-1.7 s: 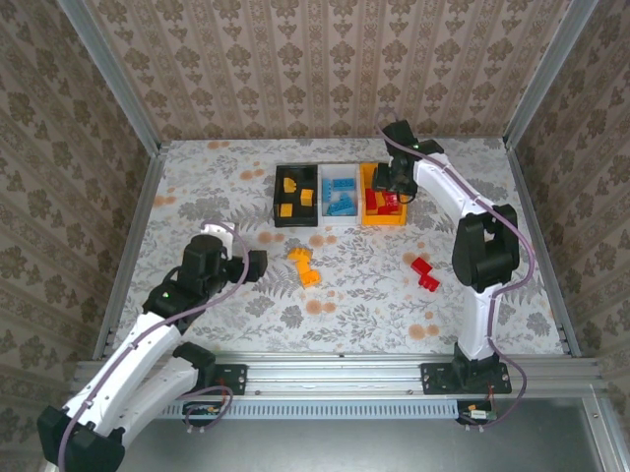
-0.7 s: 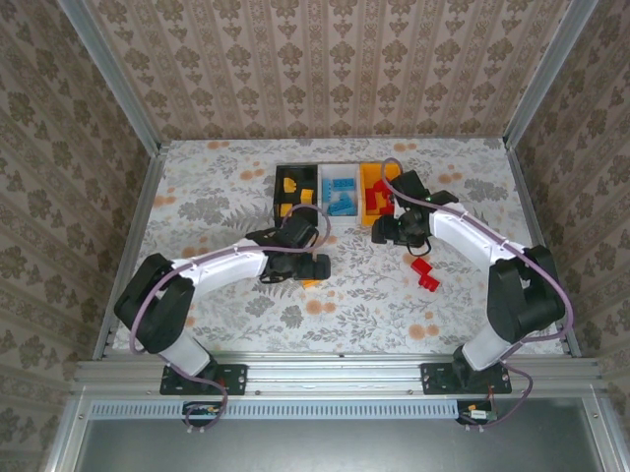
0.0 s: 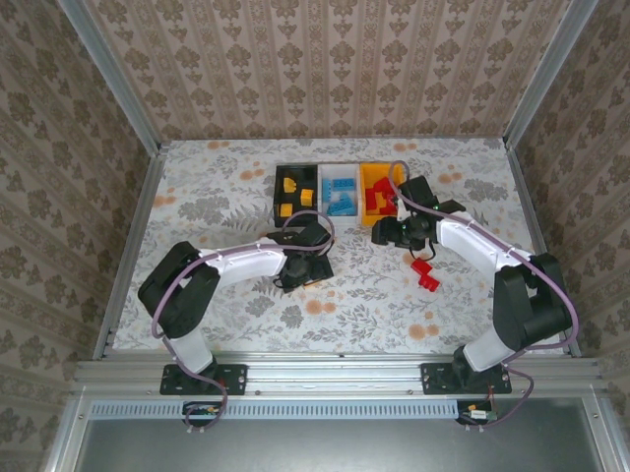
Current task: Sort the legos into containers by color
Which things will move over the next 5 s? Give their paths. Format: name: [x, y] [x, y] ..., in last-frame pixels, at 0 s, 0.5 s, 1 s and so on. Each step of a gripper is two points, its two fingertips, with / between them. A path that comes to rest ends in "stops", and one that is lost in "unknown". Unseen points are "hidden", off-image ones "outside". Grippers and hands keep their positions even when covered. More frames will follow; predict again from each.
yellow square lego brick: [309, 278] [311, 280] [312, 282] hidden hidden hidden hidden [380, 199] [379, 199] [379, 199] hidden
robot's left gripper: [297, 283]/[323, 274] [304, 281]/[317, 276] [304, 283]/[318, 279] [316, 261]/[331, 257] [338, 221]/[354, 221] [364, 190]/[380, 192] [372, 179]/[387, 180] [369, 185]/[389, 185] [369, 185]/[389, 184] [349, 183]/[372, 184] [286, 200]/[309, 198]
robot's right gripper: [377, 238]/[397, 241] [378, 235]/[398, 239] [379, 234]/[399, 239] [380, 236]/[400, 241] [380, 236]/[400, 240] [379, 235]/[399, 240] [379, 236]/[399, 240] [379, 236]/[399, 240] [379, 236]/[399, 241] [388, 234]/[407, 239] [376, 202]/[395, 207]

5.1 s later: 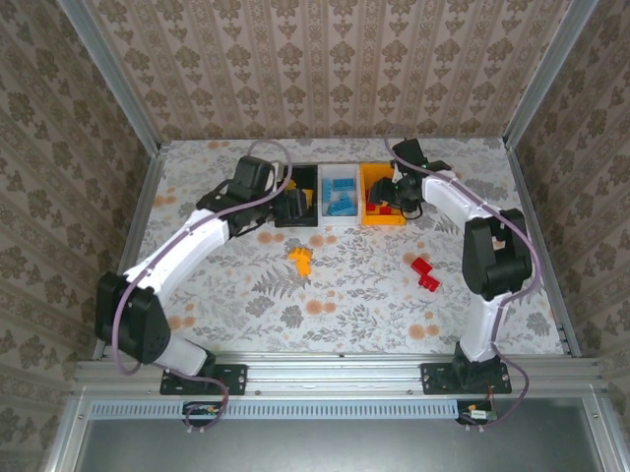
yellow square lego brick: hidden hidden [379, 199] [378, 198] [377, 196] [360, 183] [330, 171] [316, 179] [301, 188] stops
robot's left gripper: [279, 206]/[302, 203] [245, 216]/[268, 210] [237, 221]/[260, 214] [233, 225]/[256, 218] [231, 229]/[253, 221] [230, 229]/[253, 220] [230, 242]/[252, 233] [238, 256]/[267, 248] [281, 260]/[312, 262] [288, 252]/[316, 256] [288, 258]/[308, 262]
robot's right gripper: [375, 200]/[394, 205] [372, 191]/[391, 194] [373, 193]/[386, 194] [373, 193]/[377, 193] [374, 193]/[374, 193] [368, 181]/[369, 181] [301, 163]/[301, 163] [290, 176]/[302, 179] [382, 203]/[399, 209] [410, 242]/[429, 249] [415, 258]/[438, 265]

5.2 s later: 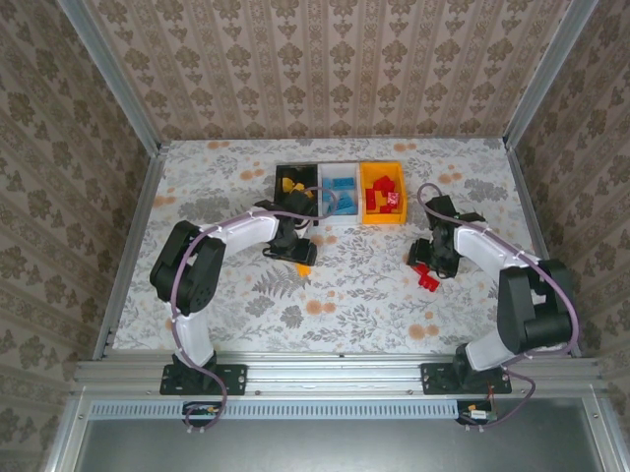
red lego brick: [421, 265] [413, 229] [415, 226] [417, 223] [418, 224] [408, 210] [389, 189] [385, 190] stops
red lego brick: [429, 283] [427, 283] [427, 283] [427, 283] [427, 283] [427, 283] [427, 283] [427, 283] [427, 283] [423, 275] [403, 237]
robot's left gripper: [289, 258]/[308, 262] [283, 237]/[301, 240] [281, 193]/[299, 195] [279, 179]/[302, 182] [272, 190]/[298, 193] [262, 217]/[289, 220] [280, 255]/[309, 260] [291, 266]/[311, 269] [299, 261]/[309, 263] [283, 208]/[293, 209] [286, 198]/[296, 199]
robot's right gripper: [415, 264]/[438, 271] [410, 260]/[432, 266] [413, 243]/[435, 251] [410, 220]/[430, 228] [411, 218]/[425, 222] [409, 216]/[417, 220] [373, 160]/[388, 166] [400, 208]/[421, 214] [418, 264]/[445, 273] [417, 276]/[440, 284] [416, 277]/[431, 282]

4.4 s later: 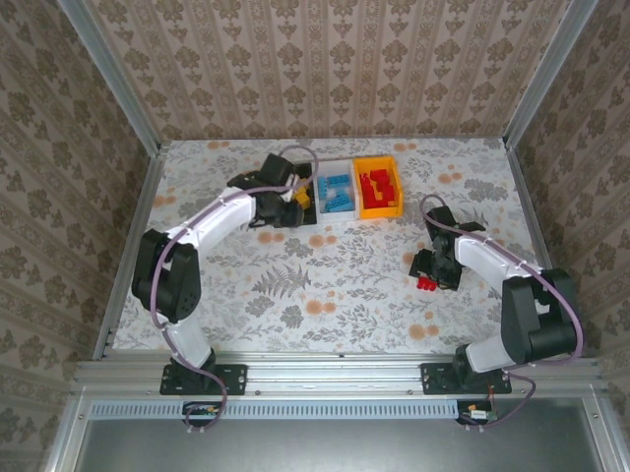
red lego brick: [427, 283] [407, 245] [386, 206] [373, 185] stops
robot's left gripper: [287, 220]/[297, 221] [287, 200]/[297, 201] [276, 186]/[296, 188] [241, 195]/[274, 194] [196, 206]/[228, 196] [195, 205]/[231, 206] [186, 201]/[225, 205] [181, 209]/[219, 211] [183, 221]/[219, 222] [194, 218]/[227, 220] [198, 221]/[231, 224]
robot's right gripper: [418, 276]/[442, 284] [417, 278]/[432, 283] [397, 224]/[411, 231] [374, 178]/[398, 189] [427, 181]/[455, 194] [433, 192]/[469, 191] [439, 204]/[477, 204] [432, 217]/[467, 218] [428, 212]/[462, 214] [427, 211]/[460, 212] [427, 222]/[461, 223]

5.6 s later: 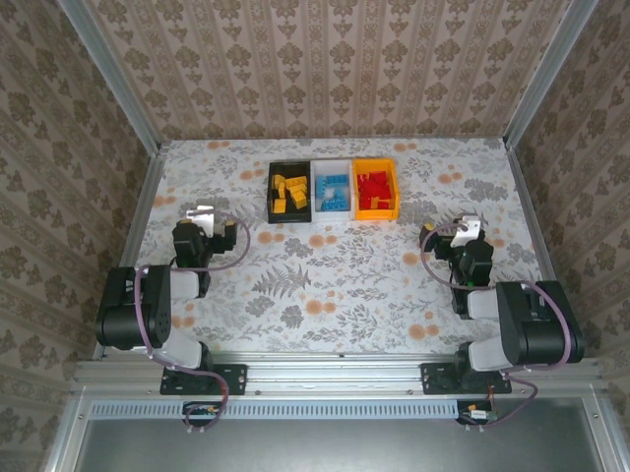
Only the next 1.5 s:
robot's right gripper: [429, 224]/[463, 224] [424, 217]/[457, 217] stops

